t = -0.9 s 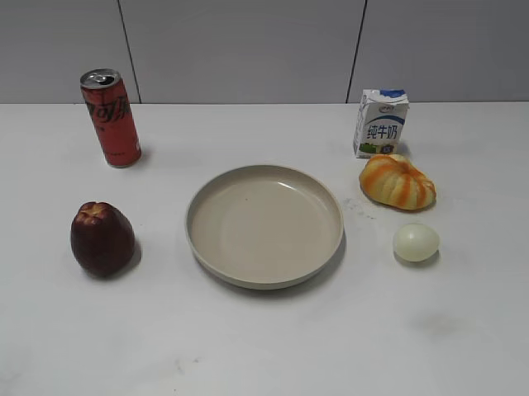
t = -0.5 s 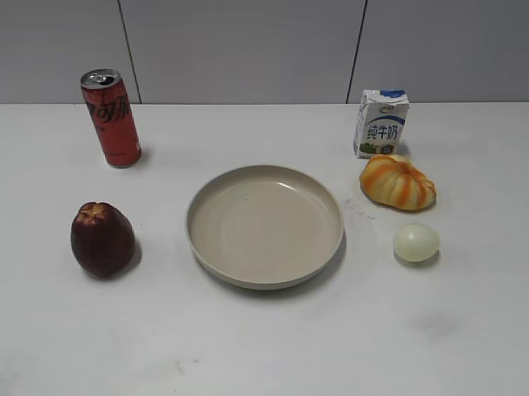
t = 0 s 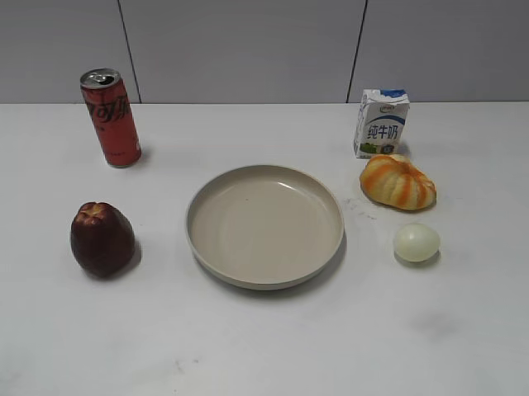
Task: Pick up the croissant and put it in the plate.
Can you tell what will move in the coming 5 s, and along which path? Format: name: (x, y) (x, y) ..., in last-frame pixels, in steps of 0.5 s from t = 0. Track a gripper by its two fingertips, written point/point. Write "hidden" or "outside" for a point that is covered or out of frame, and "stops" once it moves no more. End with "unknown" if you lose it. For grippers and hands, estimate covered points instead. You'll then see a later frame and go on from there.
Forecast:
orange-striped croissant: (398, 181) (398, 181) (398, 181) (398, 181) (398, 183) (403, 170) (308, 167) (283, 211) (280, 223) stops
robot's right gripper: outside outside (444, 113)/(486, 110) (366, 150)/(401, 140) (368, 191)/(399, 180) (385, 182)/(396, 178) (290, 163)/(301, 156) (246, 237)/(275, 210) (243, 205)/(277, 181) (403, 77)/(446, 74) (526, 110)/outside

